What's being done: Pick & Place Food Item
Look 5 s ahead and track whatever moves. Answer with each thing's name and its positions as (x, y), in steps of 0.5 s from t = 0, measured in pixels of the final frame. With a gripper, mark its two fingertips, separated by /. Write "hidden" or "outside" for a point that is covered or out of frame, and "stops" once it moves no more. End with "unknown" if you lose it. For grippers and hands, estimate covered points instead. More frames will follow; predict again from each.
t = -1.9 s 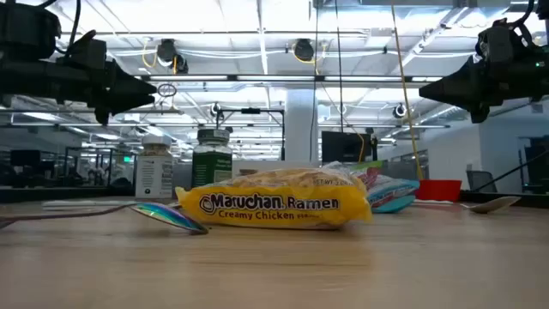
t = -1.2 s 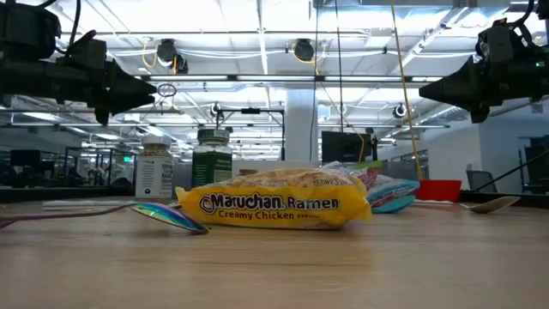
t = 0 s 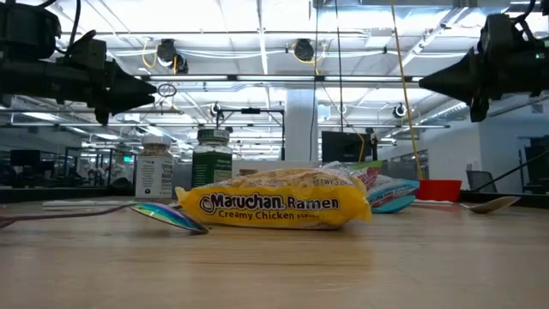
robot's left gripper: (157, 101)/(159, 92) (157, 96)/(159, 86) (159, 91)/(158, 78) (159, 93)/(158, 77) (163, 107)/(164, 88) (170, 112)/(170, 98) (170, 116)/(171, 105) (166, 131)/(168, 124) (166, 130)/(168, 121) (164, 136)/(167, 126) (161, 144)/(162, 134)
robot's right gripper: (419, 102)/(419, 102) (418, 92)/(418, 92) (419, 87)/(419, 87) (418, 97)/(418, 97) (401, 75)/(400, 85) (347, 50)/(350, 63) (330, 82)/(337, 89) (325, 92)/(329, 100) stops

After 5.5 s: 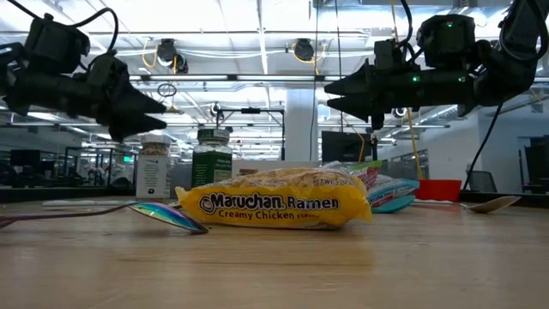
robot's left gripper: (169, 124)/(168, 108) (172, 103)/(172, 88) (172, 109)/(172, 95) (168, 126)/(169, 113) (165, 139)/(163, 121) (161, 146)/(159, 136) (157, 153)/(155, 145) (155, 162)/(154, 156) (157, 177)/(156, 174) (156, 194)/(155, 193) (159, 199)/(159, 198)

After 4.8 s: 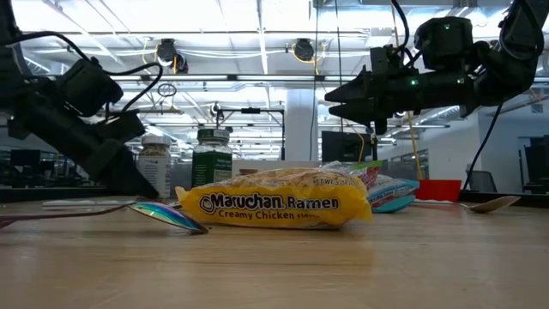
white-capped spice bottle: (154, 167) (154, 167) (156, 166) (160, 163) (163, 160) (175, 154) (191, 131) (197, 85) (214, 57) (235, 43) (235, 49)
robot's left gripper: (158, 198)/(158, 197) (158, 201)/(159, 201) (160, 197)/(162, 199) (161, 197)/(161, 198) (165, 193)/(165, 195) (186, 180)/(186, 181) (202, 159)/(201, 160) (207, 105)/(205, 101) (225, 95)/(223, 89) (247, 75)/(243, 69) (245, 82)/(242, 77)
robot's right gripper: (325, 99)/(329, 111) (325, 99)/(329, 111) (325, 99)/(329, 111) (325, 99)/(329, 111) (325, 99)/(329, 111) (325, 85)/(328, 98) (324, 64)/(327, 75) (285, 72)/(291, 77) (270, 25)/(273, 37) (257, 26)/(258, 43) (250, 8)/(250, 26)

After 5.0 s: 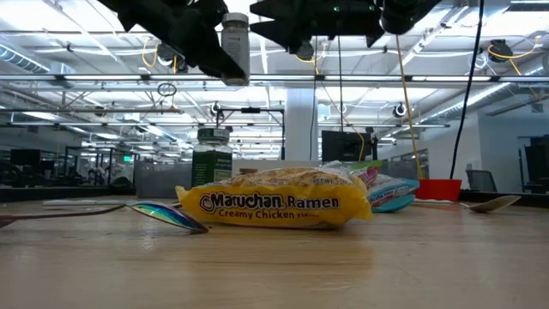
white-capped spice bottle: (235, 49) (237, 47) (248, 56) (247, 62) (247, 64) (249, 69) (252, 74) (252, 78) (249, 80) (244, 74) (239, 66)
robot's left gripper: (245, 82)/(242, 77) (248, 75)/(247, 70) (252, 91)/(250, 87) (251, 92)/(248, 89) (250, 93)/(247, 89) (251, 92)/(249, 89) (245, 97)/(242, 96) (218, 100)/(214, 92) (215, 110)/(214, 100) (221, 95)/(219, 84) (224, 82)/(218, 67)
robot's right gripper: (250, 8)/(250, 26) (245, 3)/(246, 21) (240, 26)/(241, 40) (244, 37)/(246, 49) (244, 38)/(245, 48) (245, 42)/(246, 51) (247, 48)/(249, 56) (250, 54)/(252, 63) (247, 51)/(250, 62) (245, 48)/(247, 60) (242, 37)/(243, 50)

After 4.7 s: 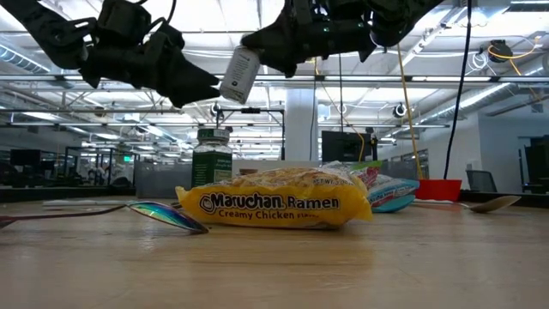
white-capped spice bottle: (241, 70) (238, 64) (238, 64) (239, 70) (240, 81) (242, 85) (245, 83) (245, 82) (245, 82) (249, 87) (254, 95)
robot's left gripper: (222, 92)/(219, 80) (225, 84)/(219, 69) (249, 92)/(245, 78) (249, 97)/(246, 87) (245, 108)/(241, 99) (242, 110)/(239, 103) (244, 103)/(241, 98) (244, 103)/(241, 98) (244, 103)/(242, 98) (244, 104)/(242, 98) (247, 101)/(245, 95)
robot's right gripper: (243, 41)/(245, 54) (241, 33)/(242, 46) (240, 32)/(241, 45) (241, 38)/(242, 51) (241, 40)/(245, 55) (245, 40)/(248, 50) (251, 53)/(254, 63) (254, 57)/(256, 67) (254, 59)/(256, 67) (254, 59)/(256, 67) (257, 68)/(259, 74)

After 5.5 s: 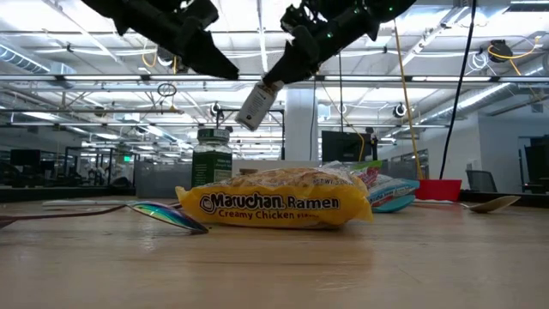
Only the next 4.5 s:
white-capped spice bottle: (260, 103) (285, 109) (315, 102) (327, 122) (336, 148) (333, 160) (330, 168) (329, 172) stops
robot's left gripper: (236, 77)/(236, 72) (213, 77)/(209, 64) (211, 103)/(204, 88) (215, 91)/(209, 76) stops
robot's right gripper: (265, 81)/(268, 85) (288, 94)/(292, 95) (313, 81)/(318, 82) (336, 110)/(340, 110) (334, 141)/(337, 141) (326, 146)/(328, 147) (324, 152)/(327, 153) (325, 159)/(328, 159) stops

